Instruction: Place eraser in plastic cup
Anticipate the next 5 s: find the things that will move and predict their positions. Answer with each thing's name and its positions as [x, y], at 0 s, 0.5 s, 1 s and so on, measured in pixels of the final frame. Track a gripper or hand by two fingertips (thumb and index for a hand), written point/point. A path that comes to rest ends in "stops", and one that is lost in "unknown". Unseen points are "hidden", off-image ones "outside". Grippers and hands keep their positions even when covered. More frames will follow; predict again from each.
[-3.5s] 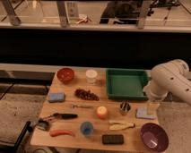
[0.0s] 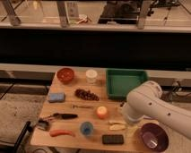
black rectangular eraser: [113, 139] [113, 139] [113, 139] [113, 139] [113, 139] [113, 139] [113, 139] [113, 139] [112, 139] [110, 137] [107, 135]
green plastic tray: hidden hidden hidden hidden [81, 18] [70, 4] [63, 9] [57, 18] [54, 19] stops
human hand: outside outside [93, 22]/[89, 23] [91, 23]/[88, 24] [89, 15]/[85, 14] outside outside [71, 13]/[68, 12] [70, 12]/[67, 11] [70, 12]/[67, 12] [71, 13]/[67, 13]
robot's right gripper: [128, 134]/[118, 110] [126, 135]/[117, 110] [123, 139]/[114, 114] [121, 145]/[111, 120] [120, 149]/[110, 125] [120, 151]/[109, 128] [118, 151]/[108, 128] [119, 149]/[109, 126] [118, 147]/[111, 129] [117, 143]/[112, 131] [117, 137]/[113, 127]

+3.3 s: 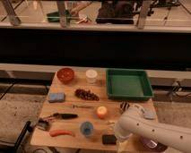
black rectangular eraser: [113, 139] [113, 139] [111, 138] [108, 136] [106, 134] [104, 132] [102, 130] [100, 129] [99, 128] [98, 127] [97, 126]
green plastic tray: [59, 17] [55, 19] [54, 19] [53, 19] [53, 19] [52, 19] stops
human hand: [73, 15]/[70, 14] [70, 12]/[67, 10] [70, 12]/[67, 11] [70, 13]/[67, 12] [71, 13]/[68, 13] [71, 14]/[68, 14] [72, 14]/[68, 15] stops
robot's right gripper: [119, 149]/[109, 126] [119, 149]/[110, 127] [117, 144]/[111, 131] [117, 141]/[112, 129] [117, 132]/[114, 123] [111, 133]/[107, 121] [106, 129]/[102, 121] [101, 126]/[100, 124] [98, 125]/[97, 123] [98, 124]/[96, 120] [98, 123]/[96, 119]

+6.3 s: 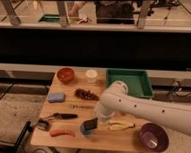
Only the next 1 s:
black rectangular eraser: [94, 124] [89, 126] [88, 126]
human hand: [73, 15]/[70, 16] [80, 18]/[77, 19] [73, 10]/[69, 10]
robot's right gripper: [99, 128]/[93, 112] [95, 132]/[85, 113] [84, 130]/[80, 123]

